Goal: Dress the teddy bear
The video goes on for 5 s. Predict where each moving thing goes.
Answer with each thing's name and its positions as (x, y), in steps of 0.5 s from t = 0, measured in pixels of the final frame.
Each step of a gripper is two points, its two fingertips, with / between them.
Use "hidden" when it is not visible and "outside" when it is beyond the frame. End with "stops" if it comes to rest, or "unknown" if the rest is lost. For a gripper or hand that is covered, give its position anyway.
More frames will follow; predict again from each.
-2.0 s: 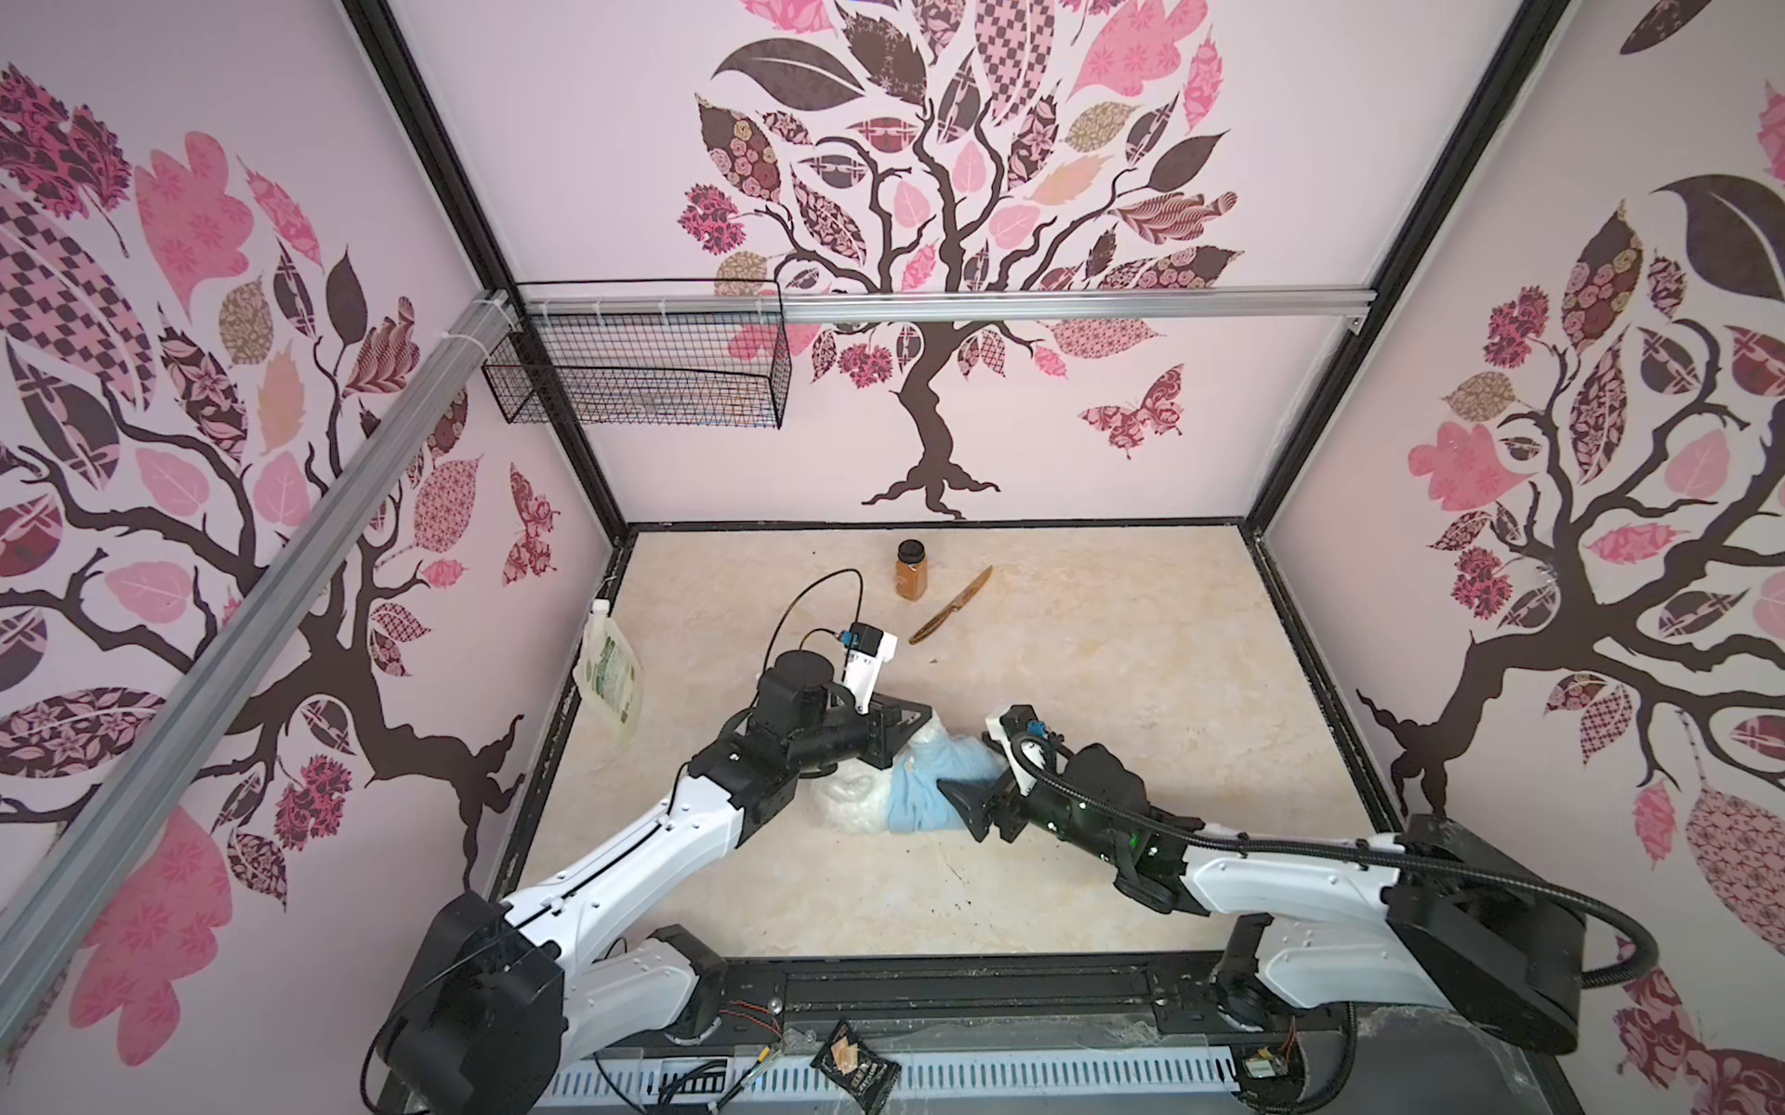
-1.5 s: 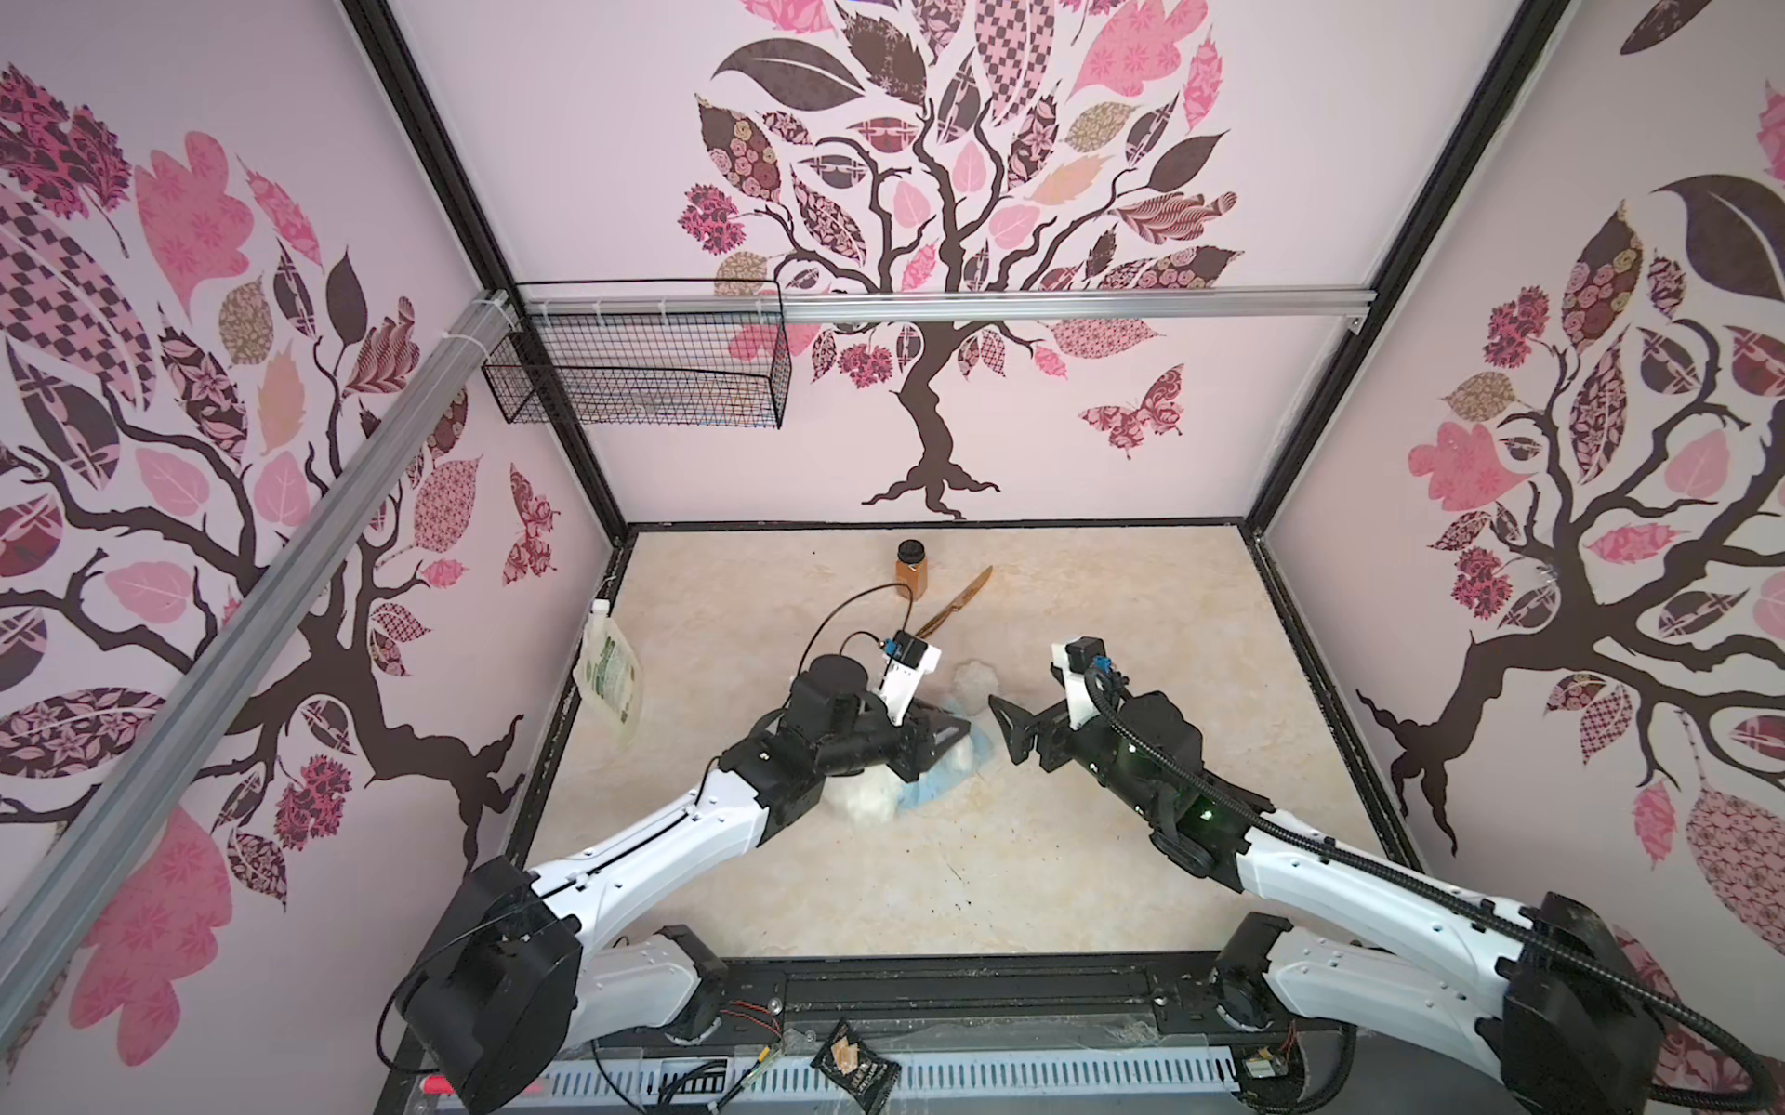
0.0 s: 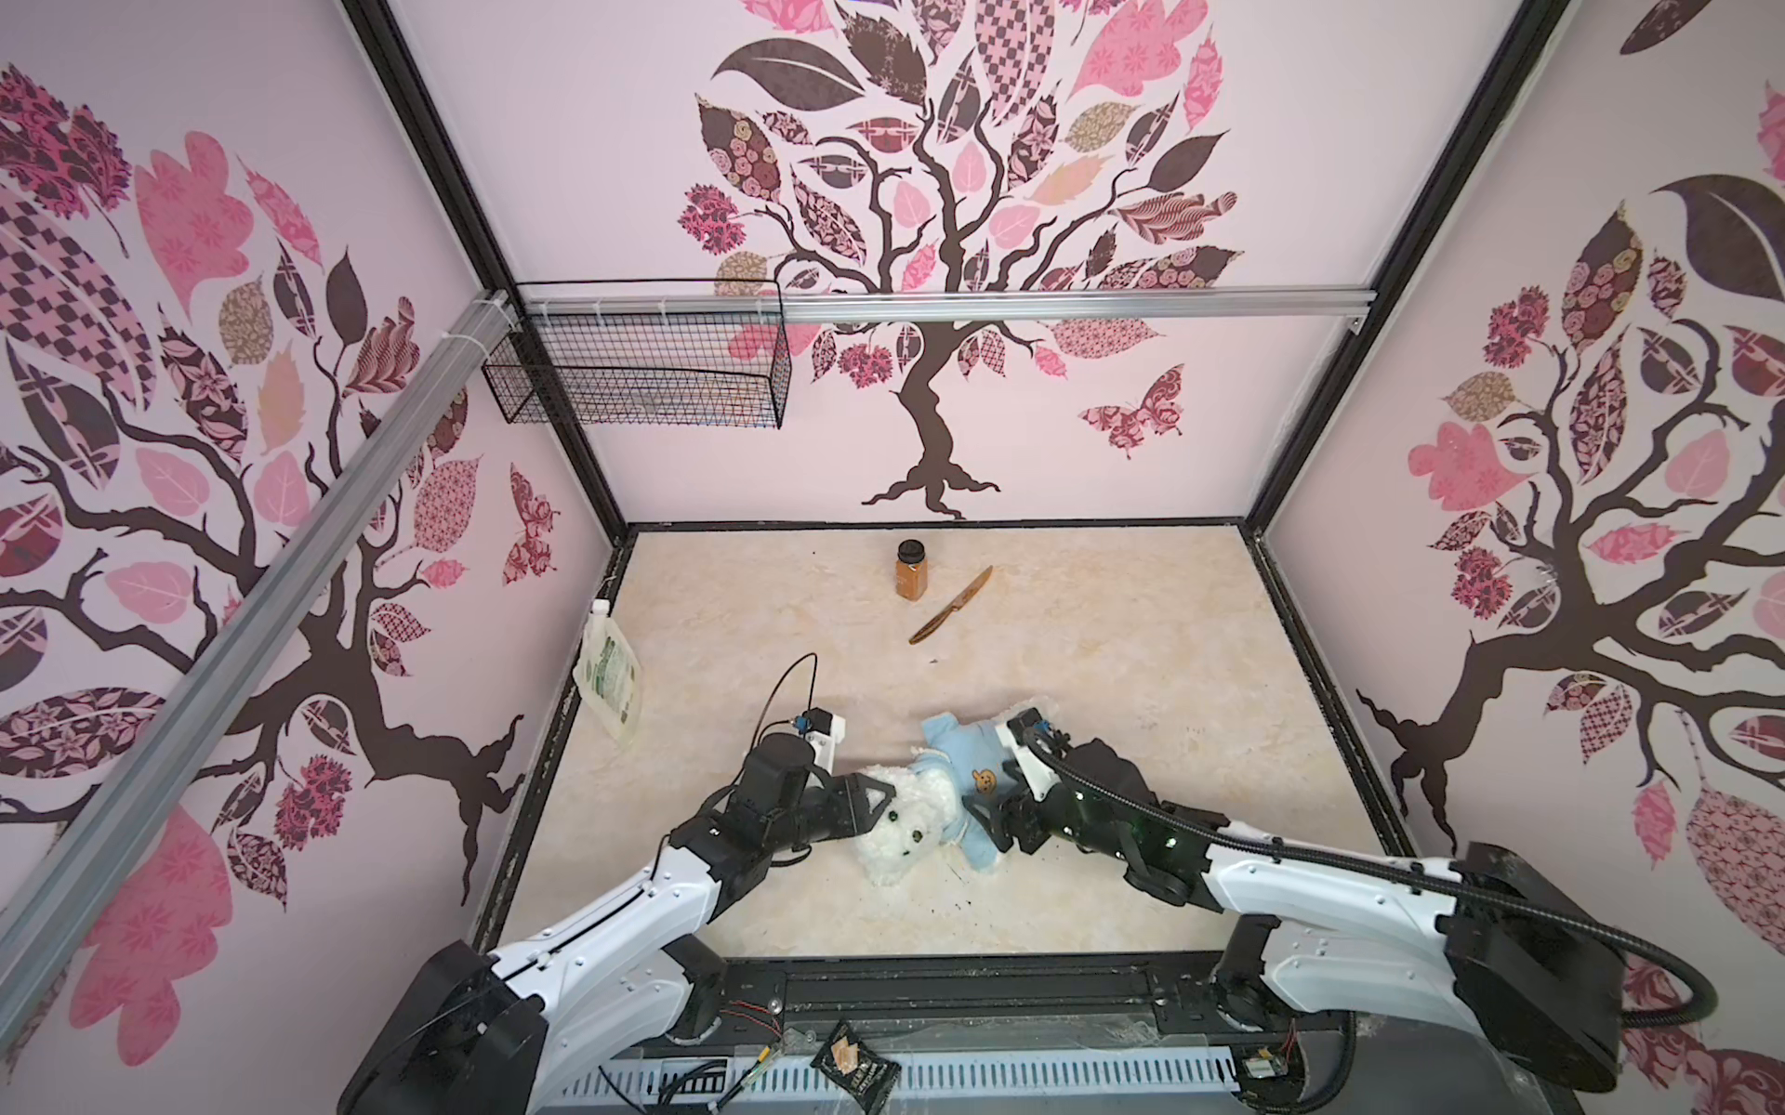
white teddy bear: (943, 797) (938, 787) (933, 776) (933, 769) (932, 764) (912, 780) (943, 761) (923, 747) (947, 745) (955, 761) (954, 775)
light blue shirt: (968, 780) (964, 776) (961, 771) (961, 765) (959, 758) (940, 780) (951, 750) (951, 744) (961, 744) (965, 754) (965, 764)
robot's left gripper: (878, 797)/(894, 794) (883, 749)/(885, 751) (881, 760)/(884, 763) (864, 728)/(867, 730) (877, 741)/(879, 742) (837, 703)/(878, 715) (902, 721)/(947, 750) (934, 780)/(968, 816) (954, 766)/(955, 767) (950, 754)/(951, 755) (960, 768)/(961, 769)
robot's right gripper: (965, 798)/(1004, 766) (998, 726)/(1044, 689) (986, 744)/(1024, 703) (1002, 759)/(1050, 722) (1005, 752)/(1033, 735) (986, 784)/(994, 782) (999, 744)/(1011, 746) (999, 749)/(1010, 752) (1004, 763)/(1017, 766) (981, 780)/(1012, 761) (967, 783)/(1013, 754)

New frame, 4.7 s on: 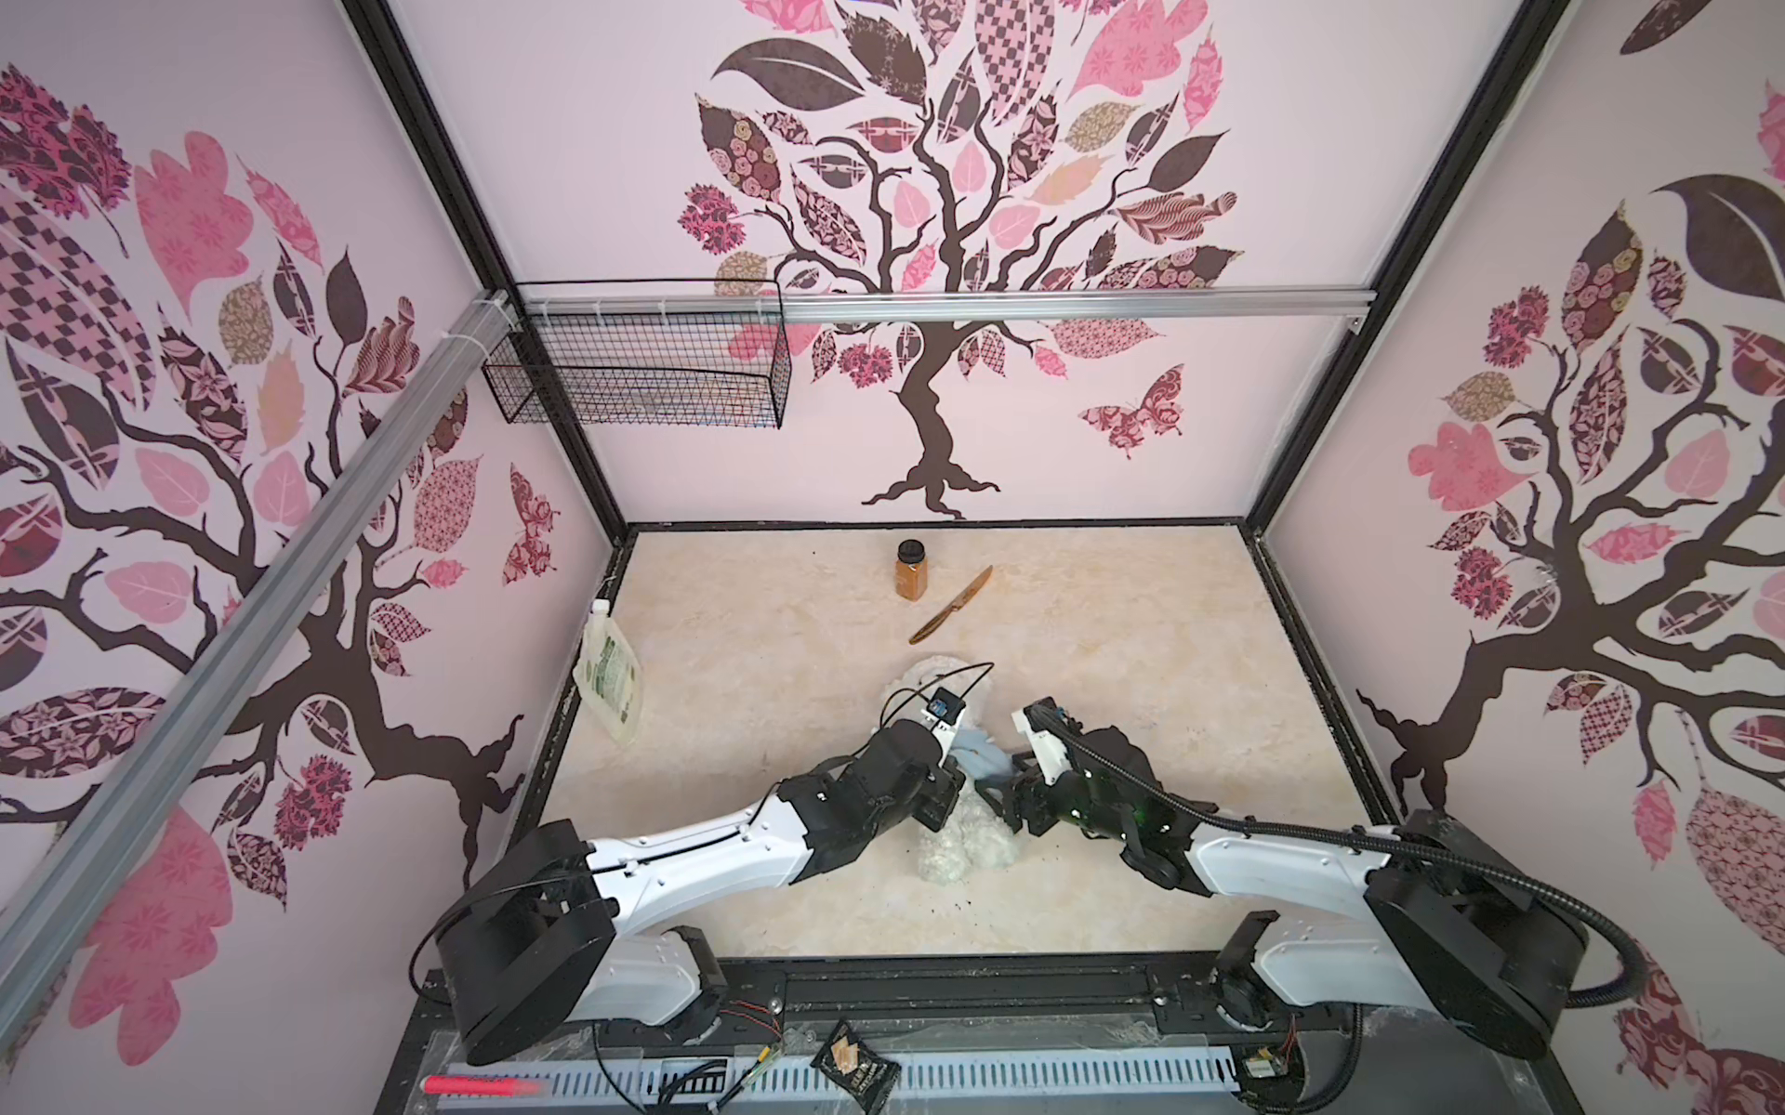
white teddy bear: (954, 772) (959, 778) (962, 780) (959, 780) (959, 779) (959, 778) (962, 757) (980, 733) (968, 753) (943, 797) (937, 793)
light blue shirt: (965, 761) (966, 764) (965, 764) (964, 762) (966, 760) (968, 758) (969, 742) (982, 724) (972, 740) (962, 786) (956, 780)
robot's left gripper: (954, 761)/(956, 762) (962, 769)/(963, 770) (959, 799)/(960, 800) (960, 814)/(962, 815) (973, 811)/(974, 813) (978, 821)/(980, 823) (979, 803)/(982, 807) (936, 750)/(965, 778) (883, 690)/(923, 744) (936, 724)/(955, 791) (960, 754)/(966, 776)
robot's right gripper: (975, 786)/(1012, 761) (971, 763)/(1017, 739) (975, 738)/(1019, 722) (982, 732)/(1010, 729) (996, 720)/(1014, 728) (994, 726)/(1004, 736) (988, 703)/(992, 706) (1004, 689)/(1008, 687) (991, 715)/(991, 710) (979, 751)/(978, 744) (977, 756)/(975, 745)

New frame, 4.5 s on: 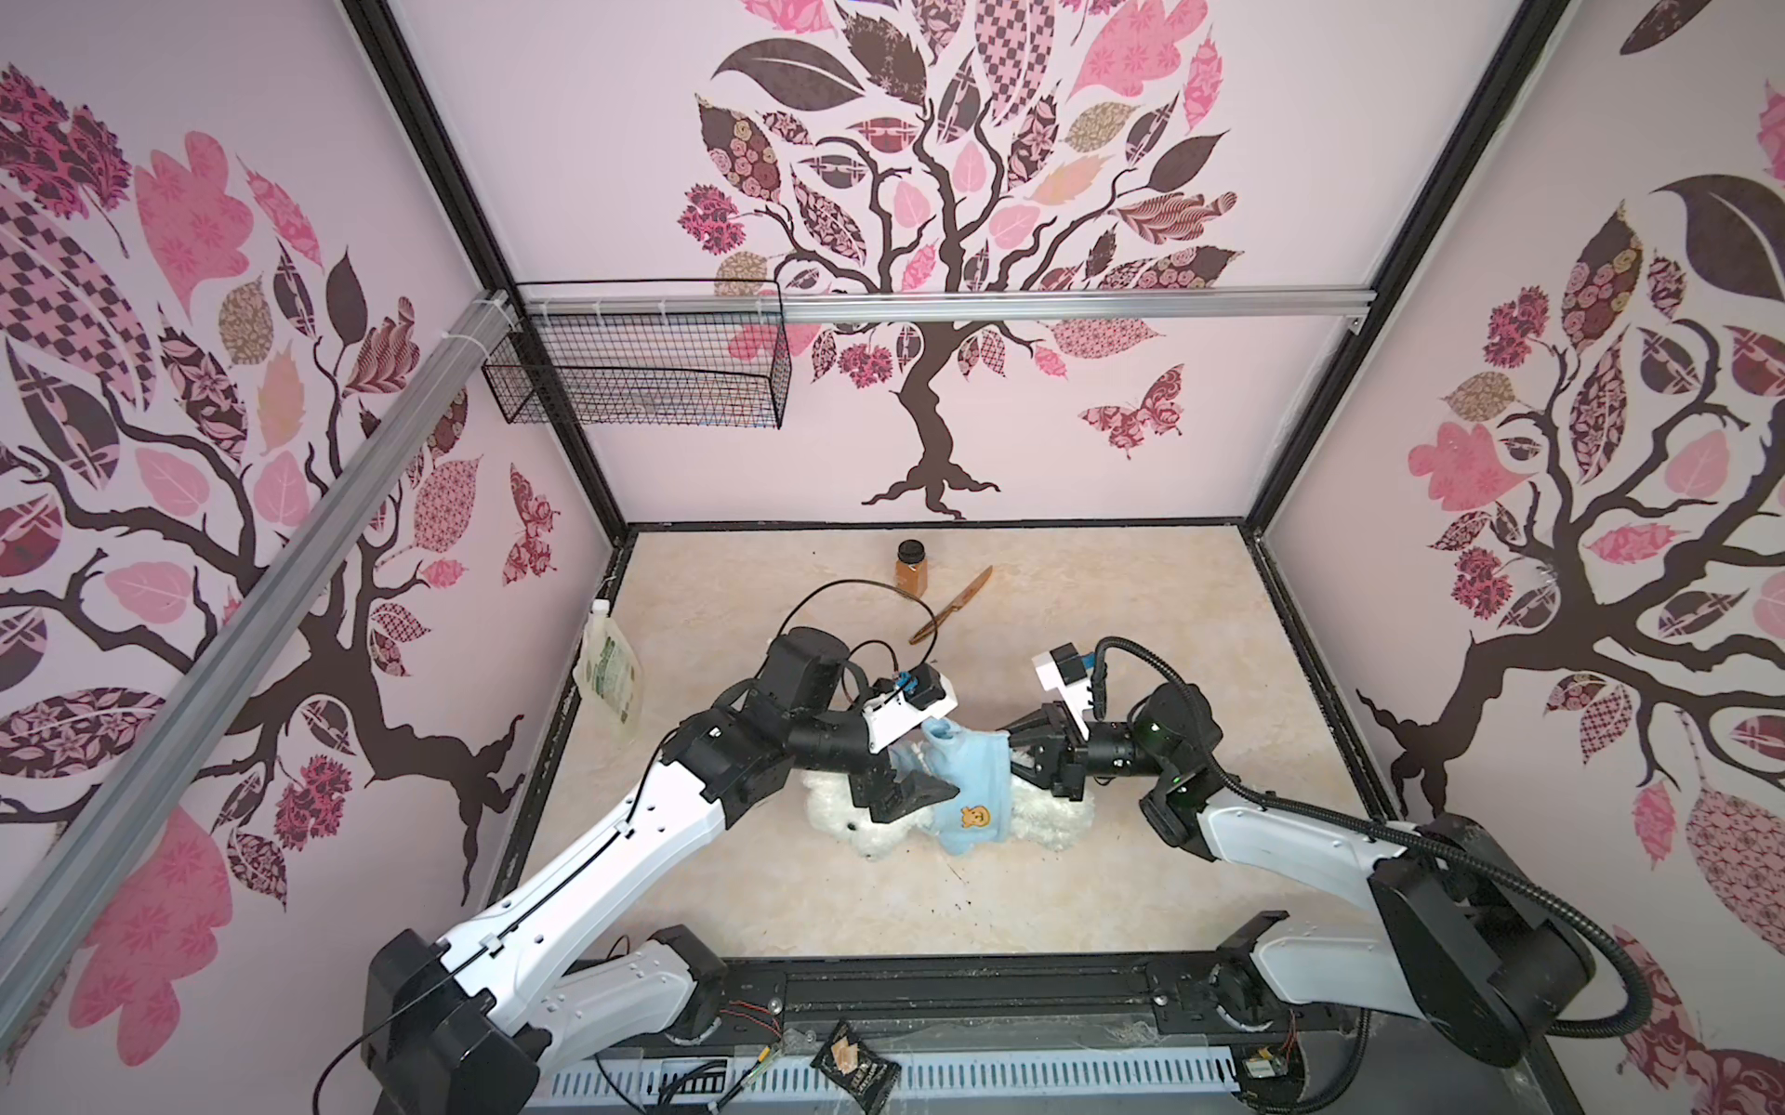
robot's left gripper: (936, 724)/(955, 791) (960, 754)/(966, 776) (943, 749)/(946, 757) (942, 747)/(944, 755) (939, 734)/(949, 777) (926, 732)/(929, 745) (937, 753)/(937, 755) (931, 760)/(931, 762) (944, 753)/(945, 771) (955, 749)/(957, 784) (964, 772)/(965, 789)
robot's right gripper: (979, 751)/(978, 744) (977, 756)/(975, 745) (1006, 758)/(1025, 708) (959, 795)/(985, 731) (956, 781)/(966, 757) (965, 798)/(973, 776) stops

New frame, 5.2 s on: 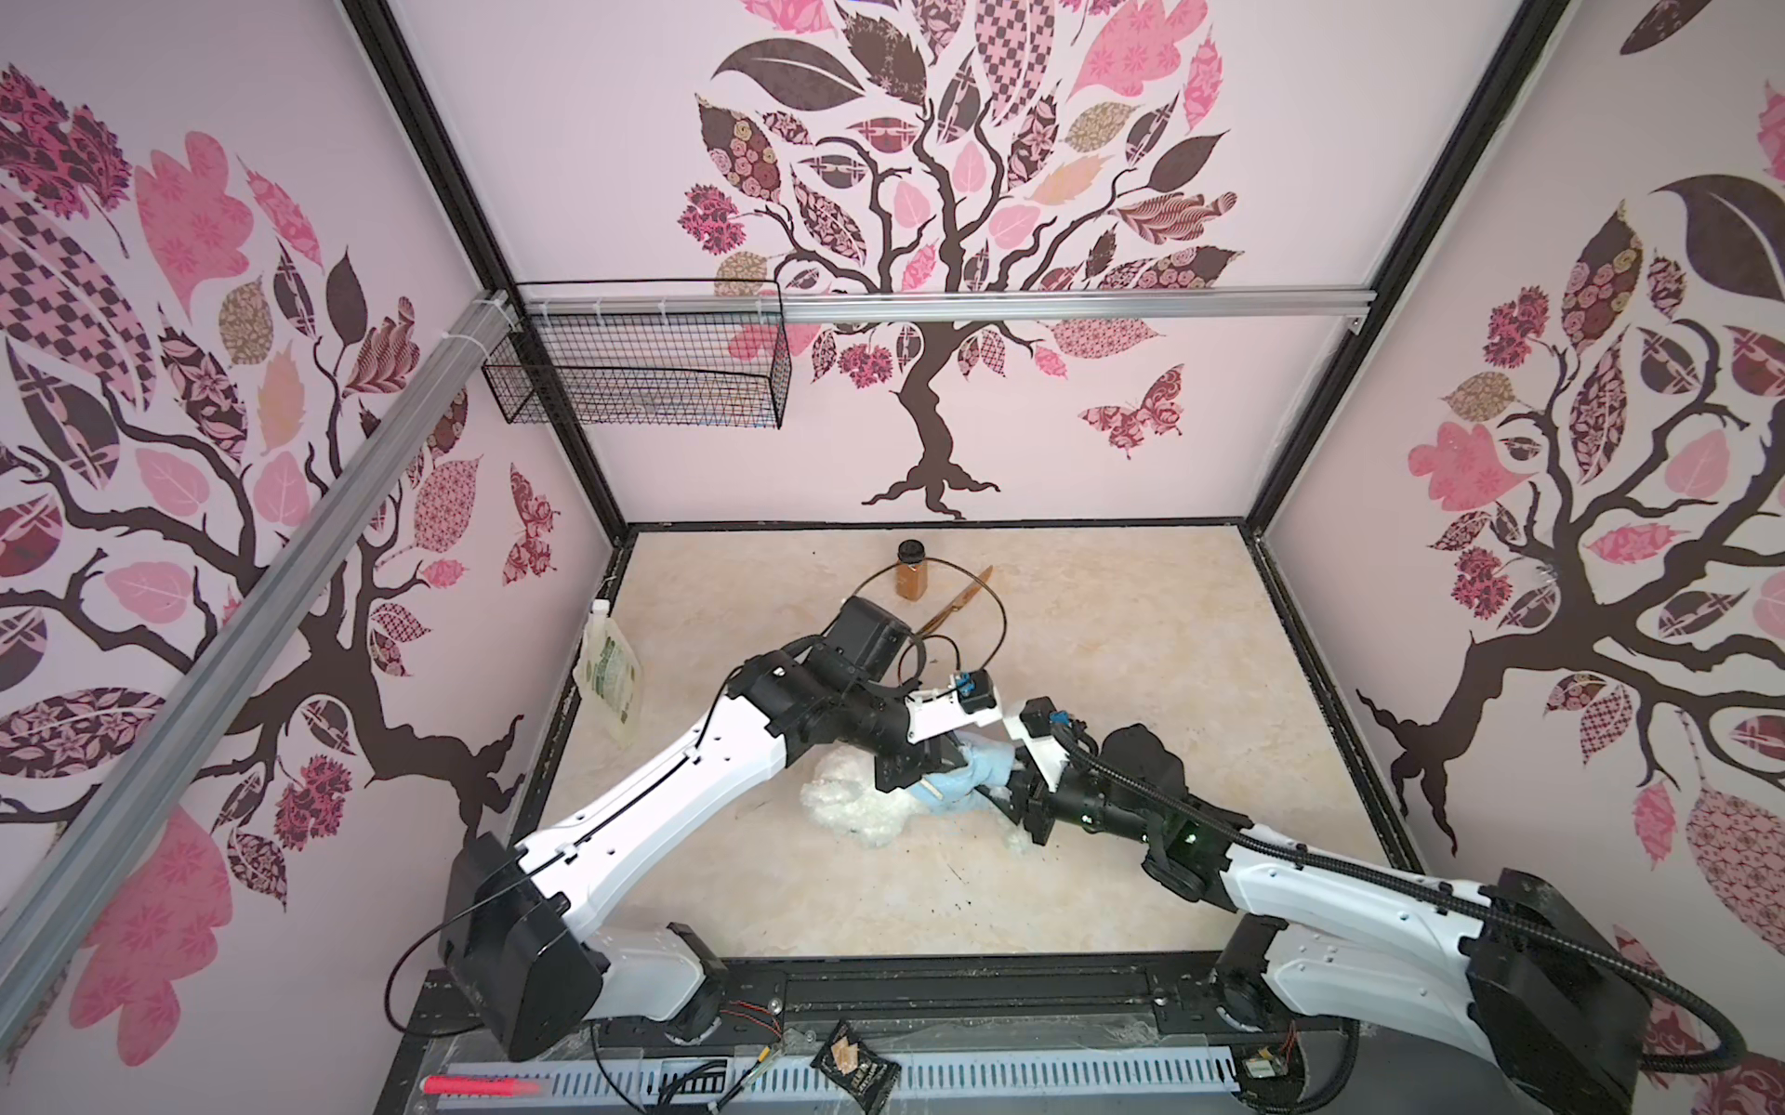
white teddy bear: (912, 789) (913, 788) (914, 787) (915, 786) (923, 780) (929, 775) (932, 782) (935, 788) (940, 782) (953, 759) (971, 753)
light blue shirt: (954, 775) (954, 774) (954, 773) (954, 772) (955, 767) (957, 764) (959, 769) (962, 774) (964, 768) (971, 747) (988, 744)
robot's left gripper: (965, 761)/(966, 768) (954, 722)/(955, 726) (947, 733)/(947, 735) (952, 751)/(953, 754) (947, 760)/(947, 762) (933, 740)/(934, 742) (929, 745)/(929, 747) (935, 761)/(937, 771) (939, 751)/(943, 768) (931, 730)/(931, 732) (911, 687)/(912, 689)
robot's right gripper: (968, 775)/(976, 761) (992, 755)/(998, 742) (994, 764)/(999, 752) (977, 792)/(990, 752) (972, 769)/(979, 752) (986, 751)/(988, 747) (986, 755)/(988, 751) (986, 764)/(988, 759) (986, 765)/(988, 760) (996, 740)/(999, 736) (1007, 733)/(1010, 731)

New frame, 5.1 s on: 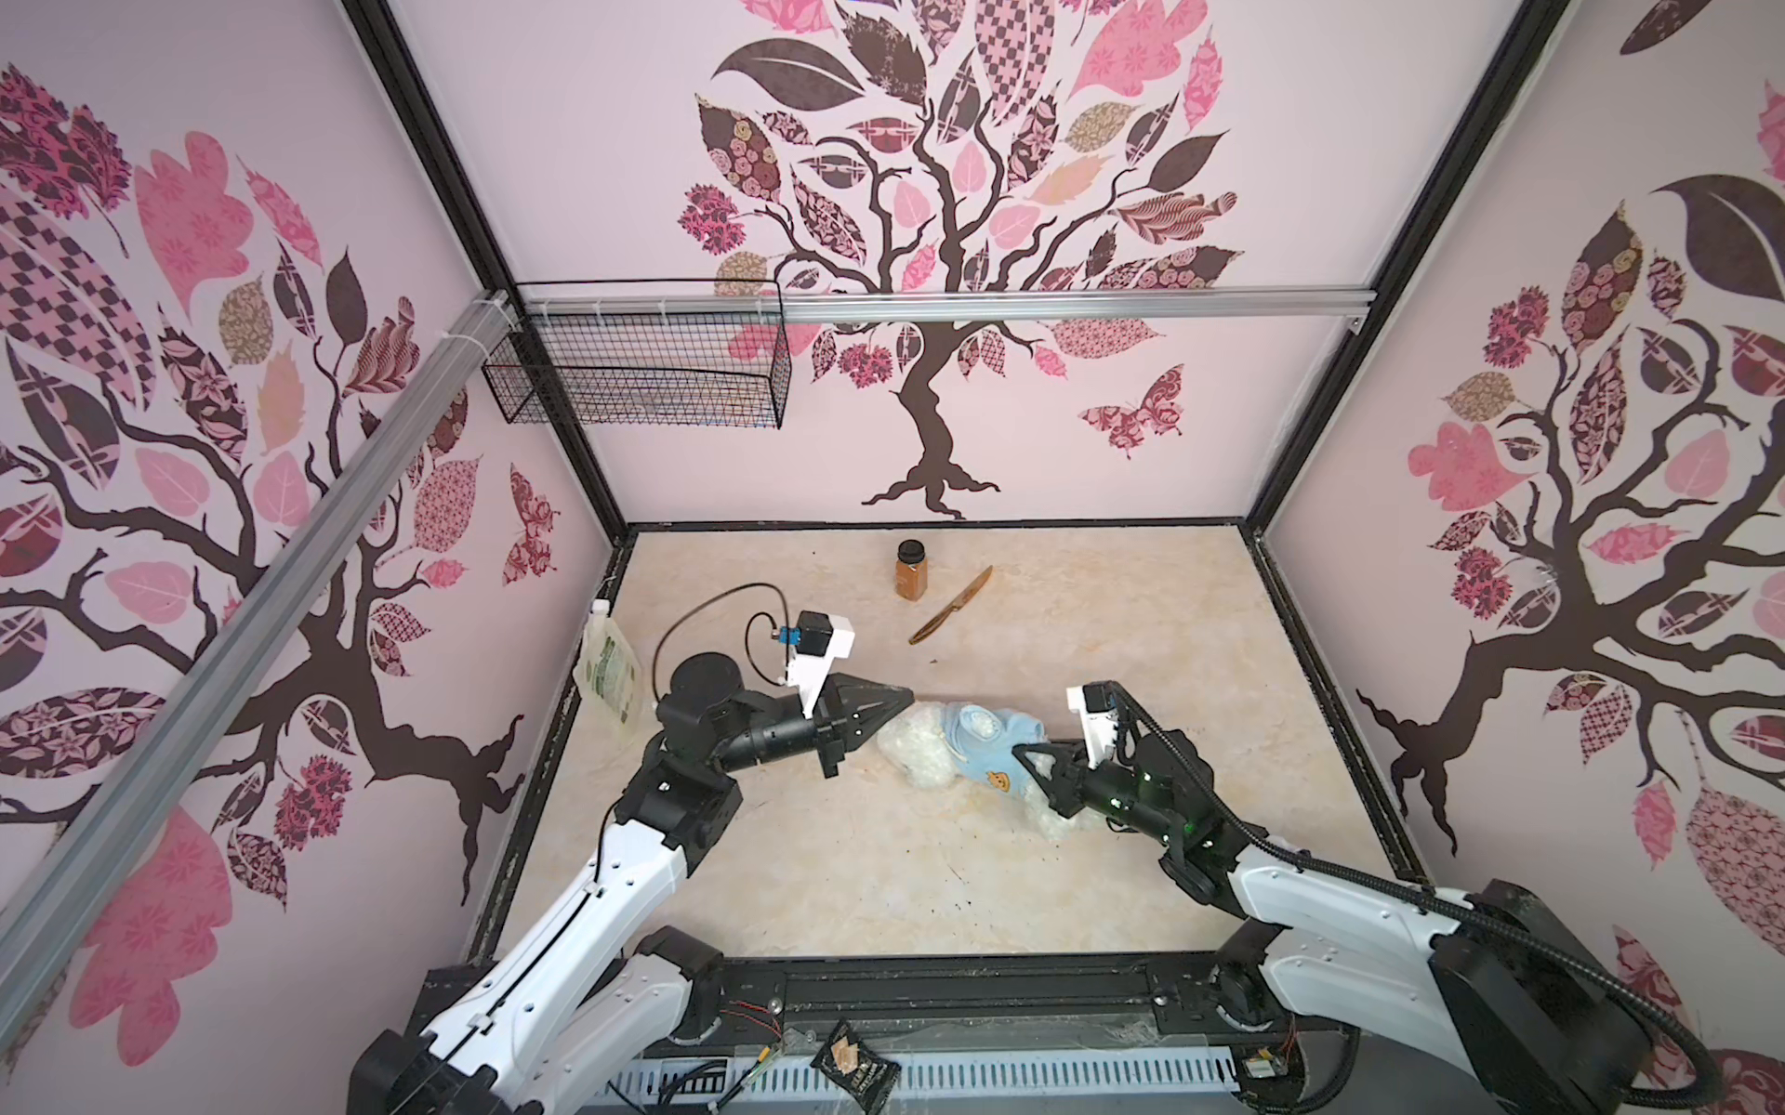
white teddy bear: (976, 753) (954, 789) (945, 797) (943, 799) (942, 797) (940, 797) (940, 797) (940, 797) (937, 793) (934, 767) (934, 797)
light blue shirt: (993, 744) (971, 778) (969, 786) (968, 789) (967, 788) (965, 787) (967, 788) (968, 789) (969, 782) (968, 755) (965, 784)
robot's left gripper: (913, 697)/(914, 699) (931, 740)/(937, 759) (954, 764)/(955, 786) (958, 770)/(957, 801) (964, 766)/(964, 794) (959, 757)/(958, 781) (960, 767)/(957, 791) (960, 763)/(956, 792) (958, 778)/(958, 782) (951, 716)/(952, 717) (954, 767)/(958, 776)
robot's right gripper: (1013, 748)/(1017, 746) (993, 774)/(996, 769) (985, 781)/(988, 775) (984, 780)/(987, 775) (980, 775)/(983, 771) (981, 778)/(984, 773) (981, 778)/(984, 774) (981, 779)/(984, 775) (981, 780)/(984, 776) (992, 746)/(996, 742) (982, 774)/(985, 770)

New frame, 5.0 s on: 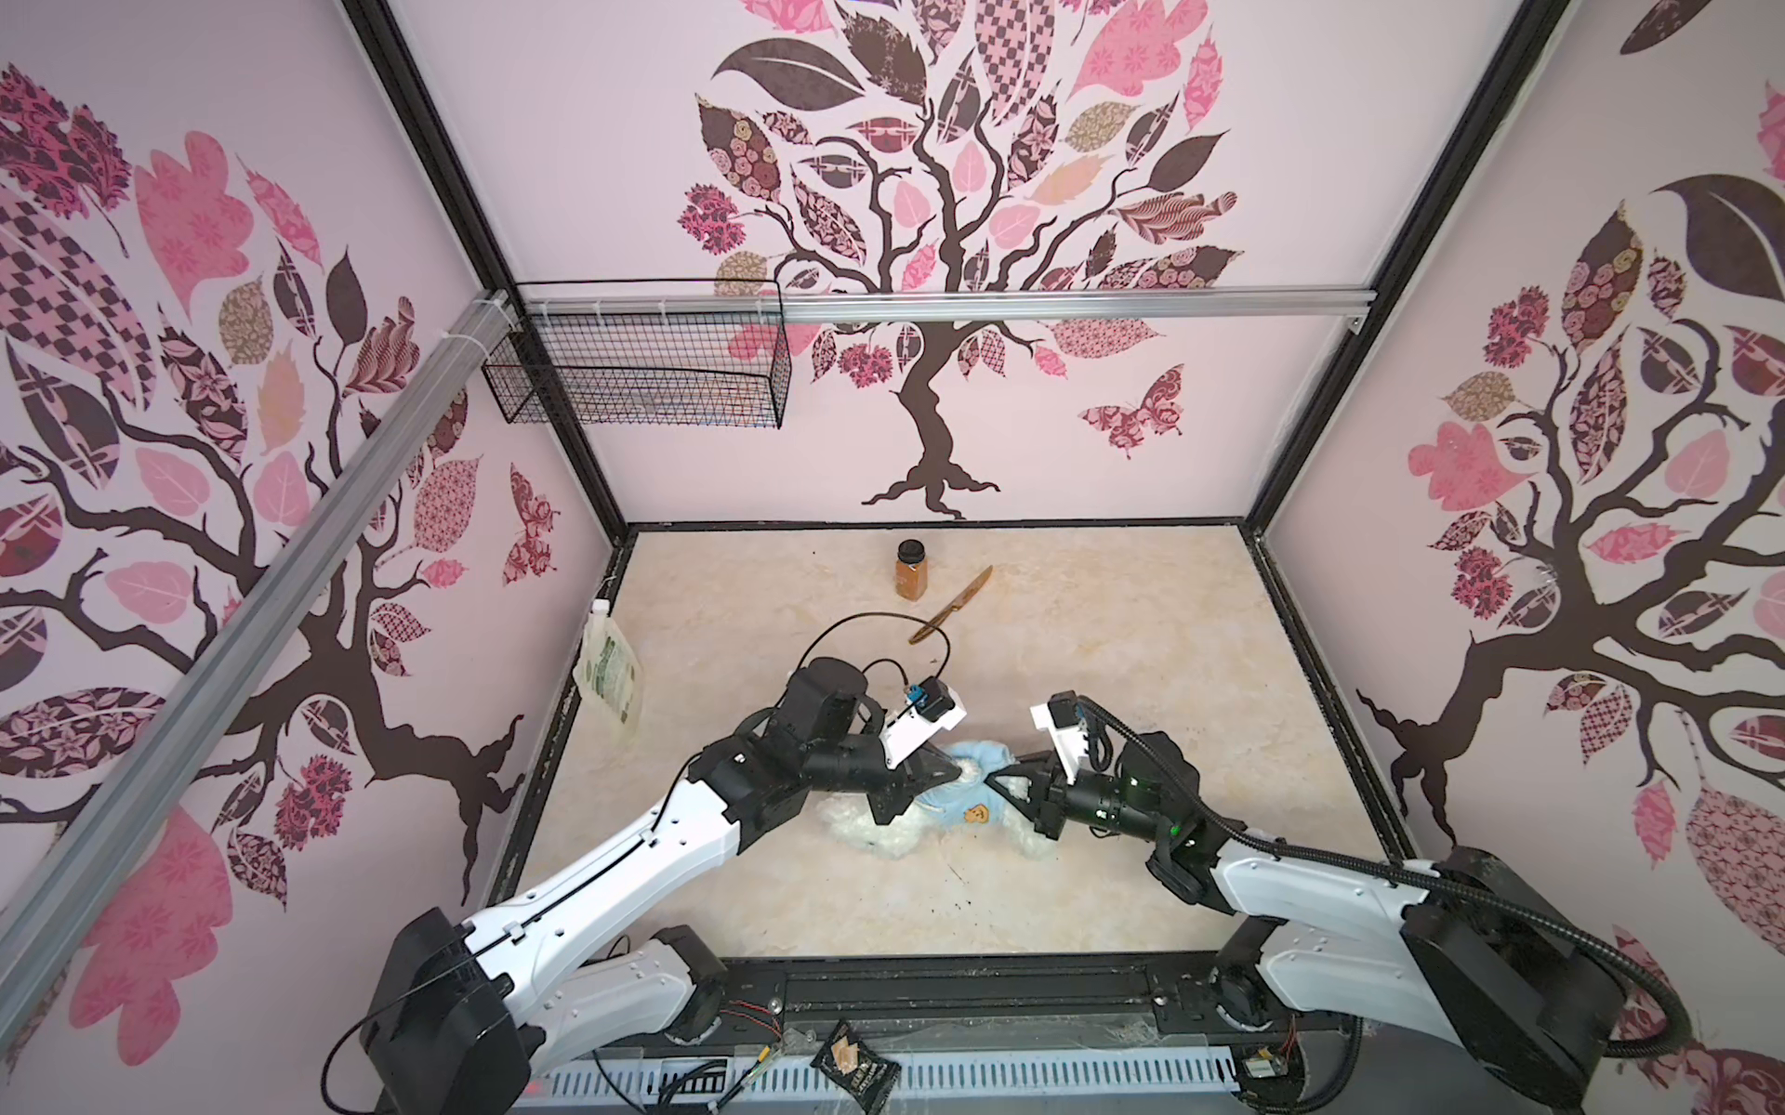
robot's left gripper: (956, 768)/(958, 774) (958, 740)/(968, 769) (965, 772)/(970, 801) (969, 771)/(970, 773) (970, 741)/(971, 742) (974, 743)/(975, 744) (979, 746)/(980, 747) (978, 739)/(979, 740) (976, 732)/(977, 733) (975, 729)/(975, 730) (898, 683)/(925, 692)
robot's right gripper: (983, 772)/(985, 768) (979, 784)/(981, 780) (978, 786)/(980, 781) (981, 781)/(984, 777) (987, 759)/(1019, 729) (967, 774)/(998, 728) (943, 770)/(963, 739) (948, 768)/(967, 744) (948, 772)/(972, 743) (964, 787)/(995, 743) (990, 759)/(1027, 723)

